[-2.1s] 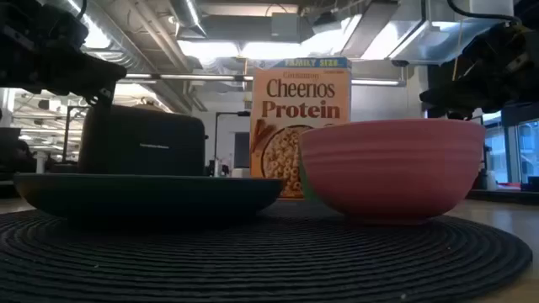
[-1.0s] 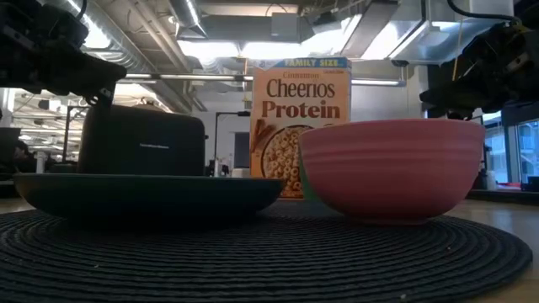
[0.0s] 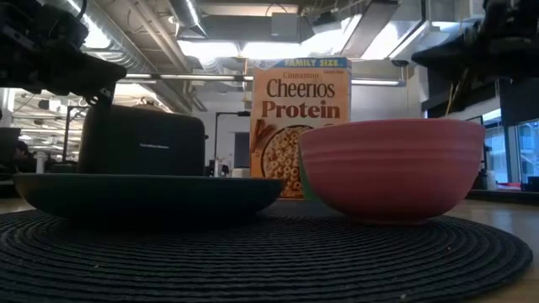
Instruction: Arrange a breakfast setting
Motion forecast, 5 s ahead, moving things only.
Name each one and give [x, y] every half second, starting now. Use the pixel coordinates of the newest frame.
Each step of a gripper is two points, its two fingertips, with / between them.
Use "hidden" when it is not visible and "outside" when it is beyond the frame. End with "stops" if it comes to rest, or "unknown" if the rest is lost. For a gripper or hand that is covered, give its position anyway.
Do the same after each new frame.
Cheerios cereal box: [301, 129] [301, 129] [301, 129] [301, 129] [301, 129] [301, 129] [302, 129] [304, 125] [275, 64] [219, 7] [239, 48]
robot's left gripper: [124, 73]/[124, 73] [142, 45]/[142, 45] [141, 21]/[141, 21] [194, 29]/[196, 26] [238, 73]/[241, 66] [256, 111]/[256, 100] [269, 121]/[268, 113] [276, 122]/[276, 120] [247, 48]/[247, 48] outside [204, 2]/[204, 2]
robot's right gripper: [411, 55]/[411, 55] [409, 27]/[409, 27] [393, 26]/[396, 43] [394, 18]/[401, 47] [393, 18]/[400, 47] [391, 17]/[396, 47] [389, 22]/[394, 53] [389, 22]/[392, 50] [391, 23]/[395, 47] [392, 26]/[397, 49] [387, 43]/[392, 66]

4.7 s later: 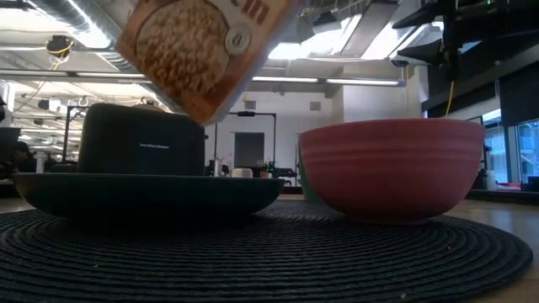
Cheerios cereal box: [219, 24] [253, 65] [268, 69] [278, 62] [285, 57] [285, 57] [286, 57] [287, 58] stops
robot's left gripper: outside [212, 25]/[212, 25] [223, 33]/[223, 33] [226, 27]/[226, 27] [241, 12]/[240, 13] [243, 10]/[243, 11] [243, 8]/[242, 8] [243, 5]/[243, 6] [248, 14]/[248, 14] stops
robot's right gripper: [390, 30]/[395, 53] [388, 48]/[392, 72] [389, 48]/[391, 74] [389, 51]/[392, 76] [389, 52]/[392, 77] [389, 55]/[393, 80] stops

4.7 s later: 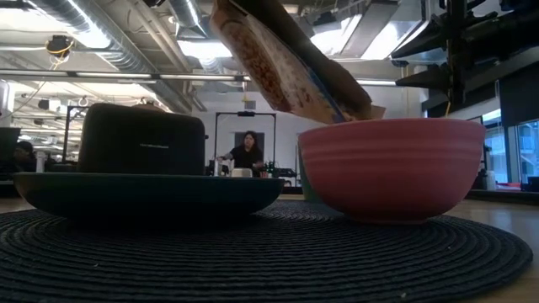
Cheerios cereal box: [291, 61] [291, 60] [291, 59] [294, 50] [300, 50] [294, 56] [284, 57] [274, 53] [263, 27] [259, 6] [277, 3]
robot's left gripper: [248, 12]/[248, 13] [249, 9]/[248, 10] [249, 6]/[249, 7] outside outside [239, 13]/[238, 14] [235, 25]/[234, 26] [226, 10]/[225, 10] outside outside outside
robot's right gripper: [389, 58]/[394, 82] [390, 59]/[394, 83] [390, 60]/[394, 84] [390, 60]/[394, 84] [390, 59]/[394, 84] [390, 59]/[394, 83] [389, 54]/[393, 79] [389, 27]/[388, 54] outside outside outside

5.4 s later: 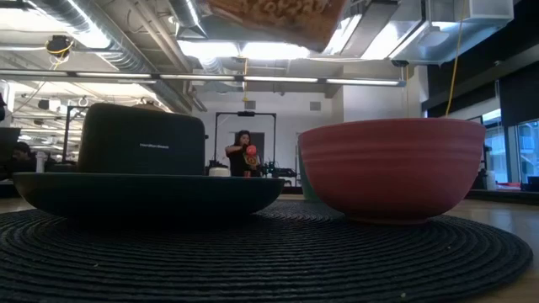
Cheerios cereal box: [280, 7] [281, 8] [314, 31] [368, 69] [391, 106] [393, 128] [395, 128] stops
robot's left gripper: outside outside outside outside [219, 7]/outside [214, 12]/outside [213, 10]/outside outside [177, 15]/[187, 2] [163, 75]/[172, 71] [154, 97]/[157, 96]
robot's right gripper: outside outside outside outside [395, 79]/[395, 79] [391, 87]/[392, 88] [401, 72]/[414, 75] [397, 49]/[408, 57] outside/[414, 6] outside outside

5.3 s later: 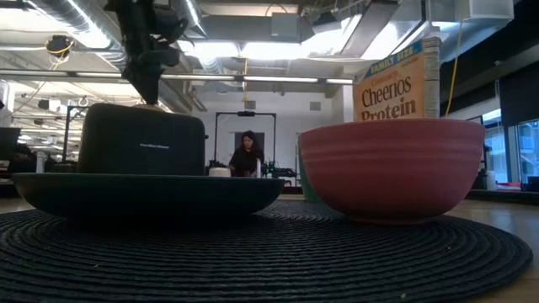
bagel half: [147, 125] hidden hidden [161, 73] hidden [227, 15] [179, 115] [163, 159] [160, 178] hidden hidden
robot's left gripper: [152, 106]/[155, 105] [147, 114]/[148, 114] [146, 107]/[146, 107] [170, 18]/[170, 18] outside outside [178, 102]/[178, 101] [174, 154]/[173, 153] [158, 155]/[158, 147] [123, 73]/[125, 61] [24, 57]/[17, 36]

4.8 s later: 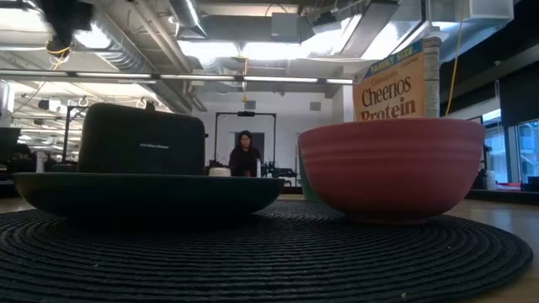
robot's left gripper: [63, 46]/[61, 28] outside outside outside outside outside outside outside outside outside outside
robot's right gripper: outside outside outside/[318, 13] outside/[321, 19] [318, 3]/[324, 25] [318, 7]/[324, 27] outside/[321, 20] outside/[317, 15] outside/[317, 15] [318, 11]/[325, 31] [319, 18]/[329, 36]

